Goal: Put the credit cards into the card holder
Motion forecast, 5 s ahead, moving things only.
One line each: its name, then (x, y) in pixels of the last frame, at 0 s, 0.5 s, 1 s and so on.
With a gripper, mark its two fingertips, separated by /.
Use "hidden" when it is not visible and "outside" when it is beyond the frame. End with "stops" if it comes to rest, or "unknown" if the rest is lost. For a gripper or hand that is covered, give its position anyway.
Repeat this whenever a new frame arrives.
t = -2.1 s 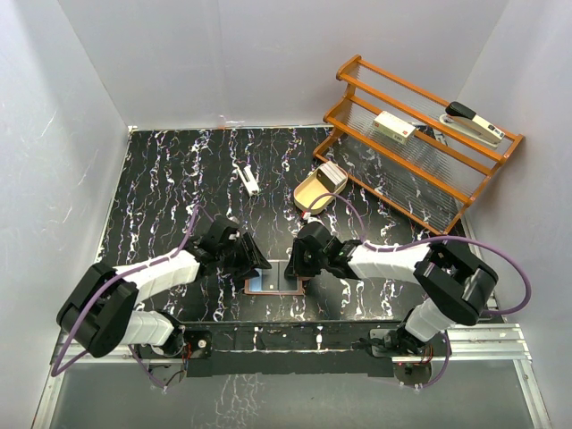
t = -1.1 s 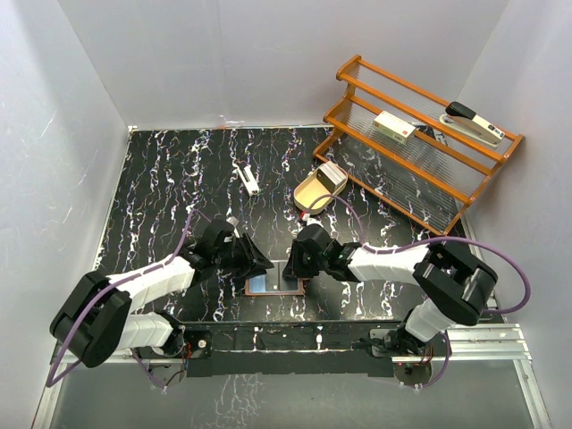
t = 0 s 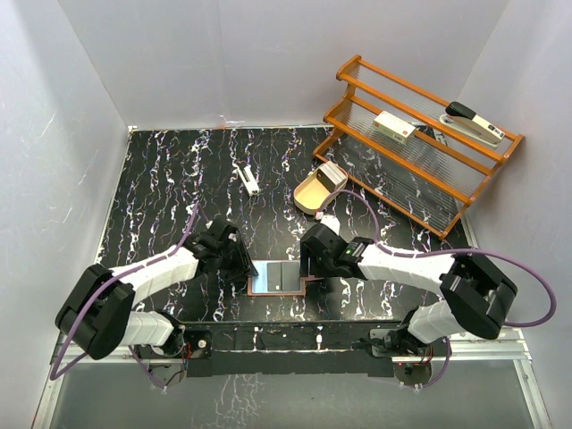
pink card holder: (276, 278) (279, 278) (284, 279) (285, 279) (285, 280) (285, 279) (286, 278) (289, 276) (294, 275) stops
robot's left gripper: (247, 278)/(256, 273) (249, 278)/(256, 275) (255, 282)/(260, 280) (256, 282)/(260, 279) (256, 274)/(262, 270) (252, 275)/(261, 270) (251, 282)/(264, 274) (265, 277)/(275, 269) (280, 267)/(287, 262) (274, 272)/(280, 269) (270, 276)/(274, 274)
robot's right gripper: (302, 271)/(321, 271) (292, 266)/(308, 267) (273, 276)/(291, 276) (267, 275)/(283, 275) (265, 266)/(278, 266) (277, 262)/(297, 260) (310, 261)/(331, 260) (319, 274)/(322, 273) (312, 272)/(314, 272) (312, 273)/(315, 273) (310, 263)/(327, 264)

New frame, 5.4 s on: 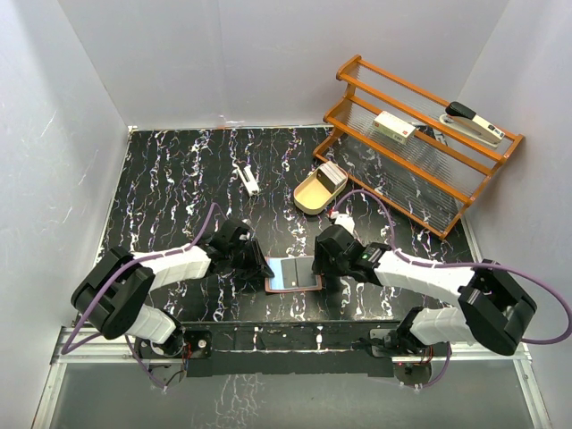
robot's left gripper: (269, 276)/(273, 274) (259, 275)/(272, 269) (257, 272)/(270, 266) (277, 268)/(285, 264) (281, 270)/(289, 265) (282, 269)/(289, 265) (289, 271)/(297, 268) (291, 273)/(299, 269) (274, 269)/(284, 265) (265, 278)/(273, 274) (270, 277)/(274, 275)
robot's right gripper: (314, 267)/(330, 267) (316, 265)/(318, 265) (303, 253)/(305, 252) (299, 247)/(300, 247) (305, 252)/(307, 252) (307, 254)/(309, 254) (307, 254)/(309, 254) (318, 255)/(332, 256) (296, 263)/(311, 263) (288, 266)/(303, 266) (283, 268)/(297, 269)

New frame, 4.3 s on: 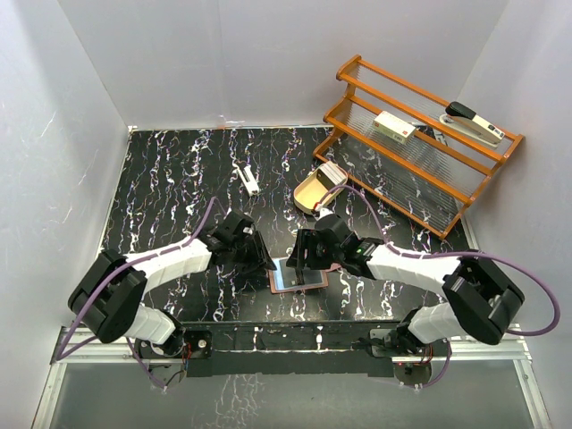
pink card holder: (298, 273) (296, 274) (294, 275) (293, 275) (292, 275) (292, 275) (292, 275) (292, 275) (292, 275) (280, 272) (276, 271)
robot's left gripper: (266, 272)/(275, 268) (270, 277)/(275, 275) (266, 275)/(269, 274) (262, 266)/(270, 262) (268, 266)/(277, 260) (271, 265)/(280, 260) (271, 265)/(280, 259) (273, 266)/(281, 261) (278, 266)/(281, 264) (270, 261)/(271, 261) (261, 264)/(268, 262)
robot's right gripper: (288, 263)/(302, 263) (285, 267)/(300, 268) (282, 271)/(294, 272) (290, 274)/(294, 274) (292, 273)/(294, 273) (293, 273)/(294, 273) (293, 273)/(294, 273) (293, 273)/(294, 273) (292, 273)/(294, 273) (294, 268)/(302, 269) (296, 265)/(309, 264)

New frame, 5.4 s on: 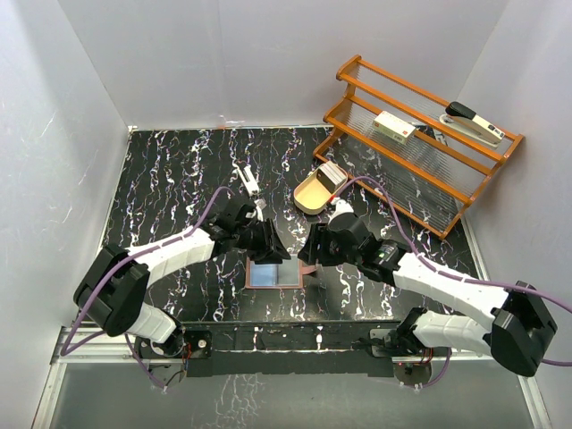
robot's left gripper: (282, 261)/(289, 257) (262, 232)/(274, 228) (246, 216)/(258, 213) (241, 247)/(254, 244) (238, 256)/(250, 254) (237, 256)/(250, 254) (237, 256)/(250, 254) (237, 256)/(250, 254) (237, 256)/(250, 254) (237, 259)/(249, 256) (238, 273)/(249, 269)
robot's right gripper: (299, 254)/(314, 254) (300, 252)/(315, 252) (309, 202)/(329, 201) (321, 182)/(341, 175) (330, 184)/(347, 175) (330, 183)/(346, 174) (331, 182)/(348, 172) (331, 178)/(343, 172) (333, 174)/(337, 172) (328, 174)/(330, 173) (322, 196)/(324, 196)

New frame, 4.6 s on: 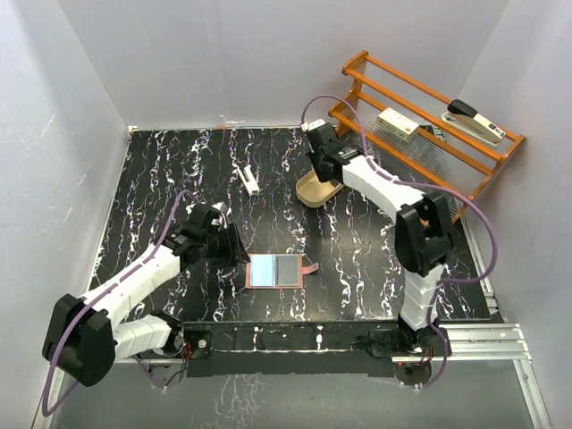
black credit card with chip: hidden hidden (288, 258) (288, 263) (287, 266) (281, 266) (282, 266) (280, 265) (280, 266) (279, 267) (272, 271)
robot's left gripper: (237, 263)/(249, 260) (239, 272)/(250, 268) (242, 275)/(251, 271) (248, 277)/(249, 276) (248, 279)/(249, 278) (249, 279)/(250, 279) (250, 282)/(251, 281) stops
robot's right gripper: (327, 174)/(328, 174) (314, 208)/(316, 208) (294, 258)/(296, 258) (293, 266)/(295, 266) (292, 269)/(293, 269) (286, 269)/(287, 270) (287, 269)/(288, 270) (285, 270)/(286, 270) (281, 267)/(290, 269) (278, 263)/(292, 264) (267, 271)/(279, 270)

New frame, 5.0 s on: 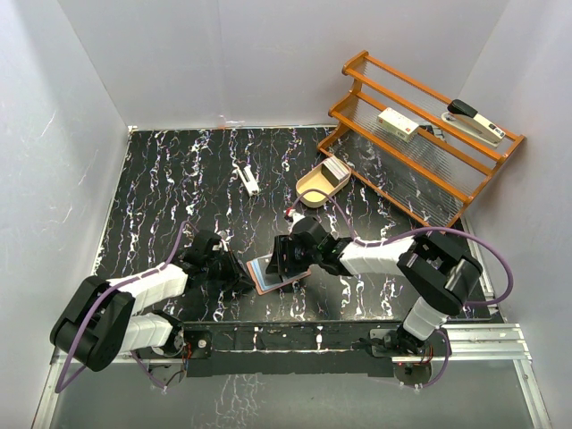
robot's left gripper: (254, 284)/(255, 283) (254, 284)/(255, 283) (253, 285)/(254, 284) (246, 282)/(248, 281) (236, 271)/(249, 265) (229, 250)/(256, 243) (226, 252)/(253, 247) stops
robot's right gripper: (267, 271)/(279, 270) (267, 269)/(282, 266) (264, 271)/(276, 269) (264, 263)/(279, 257) (299, 186)/(319, 181) (324, 179)/(343, 171) (330, 179)/(349, 170) (334, 175)/(349, 167) (335, 174)/(343, 169) (335, 171)/(338, 169) (330, 168)/(332, 168)

